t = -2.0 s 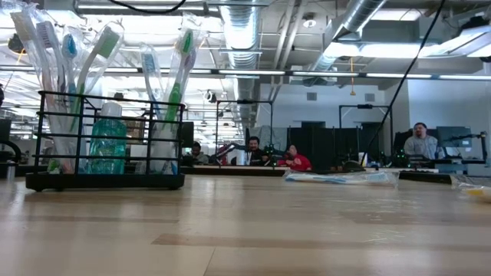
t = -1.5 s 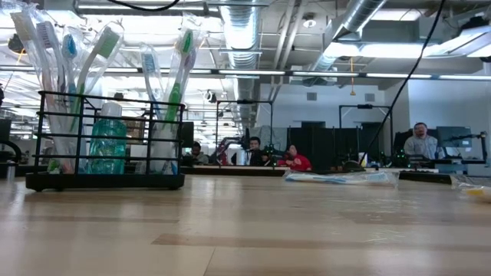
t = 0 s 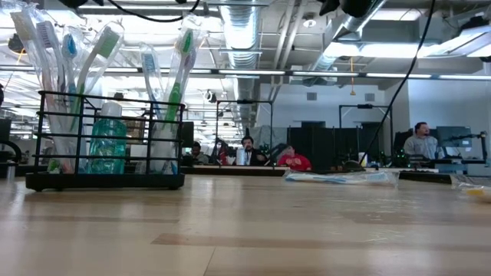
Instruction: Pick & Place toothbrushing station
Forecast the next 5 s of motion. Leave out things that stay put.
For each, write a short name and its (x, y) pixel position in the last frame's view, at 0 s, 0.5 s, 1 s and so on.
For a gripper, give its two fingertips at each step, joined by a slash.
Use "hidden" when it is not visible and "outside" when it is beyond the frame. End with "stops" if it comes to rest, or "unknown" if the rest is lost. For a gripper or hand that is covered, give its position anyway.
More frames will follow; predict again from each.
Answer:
robot's left gripper: outside outside outside outside outside outside outside (207, 0)/outside outside (215, 7)/outside (220, 26)/(221, 6)
robot's right gripper: outside outside outside outside outside (213, 2)/(212, 6) (213, 3)/(213, 7) (215, 8)/(215, 12) (215, 15)/(215, 19) stops

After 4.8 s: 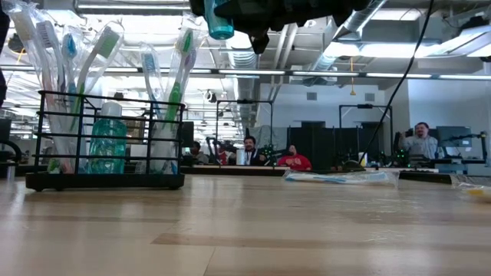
teal mouthwash bottle with white cap: (219, 12) (219, 13) (219, 15) (202, 8) (182, 3) (161, 1) (129, 26) (125, 50) (122, 67) (128, 69) (130, 69)
robot's left gripper: (220, 23)/(220, 1) (220, 22)/(221, 9) (219, 20)/(219, 13) (203, 12)/(202, 4) outside outside (135, 35)/(133, 29) (133, 57)/(132, 53) (132, 73)/(131, 69) (134, 76)/(134, 71) (142, 77)/(143, 72)
robot's right gripper: (216, 15)/(215, 19) (216, 16)/(215, 20) (216, 18)/(216, 22) (218, 13)/(216, 24) (220, 21)/(219, 32) (224, 28)/(222, 39) (225, 32)/(224, 42) (229, 39)/(228, 49) (237, 50)/(235, 60) stops

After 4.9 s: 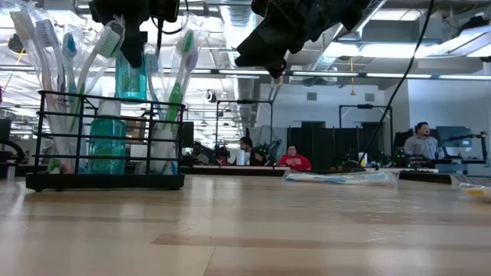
teal mouthwash bottle with white cap: (130, 68) (129, 72) (128, 75) (127, 78) (131, 95) (132, 112) (130, 122) (129, 131) (132, 140) (138, 140) (140, 140)
teal mouthwash bottle with white cap: (107, 140) (106, 140) (104, 140) (102, 140) (103, 140) (100, 140) (95, 140) (94, 141) (95, 142) stops
robot's left gripper: (139, 76)/(139, 70) (146, 78)/(146, 72) (145, 86)/(145, 81) (137, 84)/(135, 78) (142, 92)/(142, 86) (140, 116)/(139, 112) (143, 117)/(142, 112) (135, 128)/(133, 123) (137, 125)/(136, 119) (141, 93)/(140, 82) (140, 56)/(138, 41)

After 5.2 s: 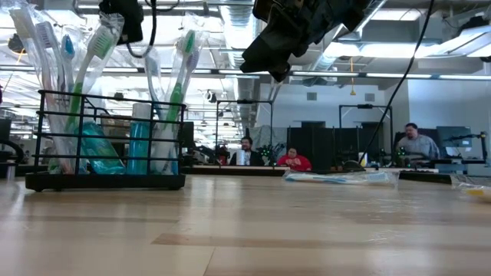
wrapped blue and white toothbrush: (341, 179) (341, 179) (341, 179) (341, 179) (341, 179) (341, 178) (342, 176) (340, 166) (325, 135) (301, 81) (282, 21)
robot's left gripper: (139, 39)/(137, 23) (145, 6)/outside outside outside outside outside outside outside outside outside outside
robot's right gripper: (244, 59)/(242, 69) (279, 100)/(279, 109) (344, 136)/(346, 140) (351, 148)/(353, 148) (368, 169)/(369, 168) (370, 180)/(371, 178) (377, 188)/(377, 186) (377, 171)/(377, 170) (361, 142)/(361, 142) (337, 87)/(337, 87) (323, 38)/(323, 38)

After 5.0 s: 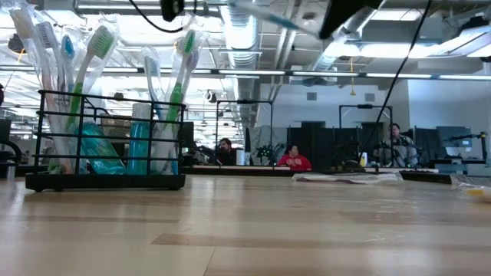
wrapped blue and white toothbrush: (282, 21) (285, 5) hidden hidden hidden hidden hidden hidden hidden hidden hidden
robot's left gripper: outside outside (239, 7)/outside outside outside outside outside outside outside outside outside
robot's right gripper: (323, 38)/(323, 38) (319, 23)/(319, 23) (299, 16)/(299, 16) (293, 6)/(293, 6) outside outside outside outside (322, 4)/(325, 1) (307, 44)/(307, 44) (217, 3)/(217, 3)

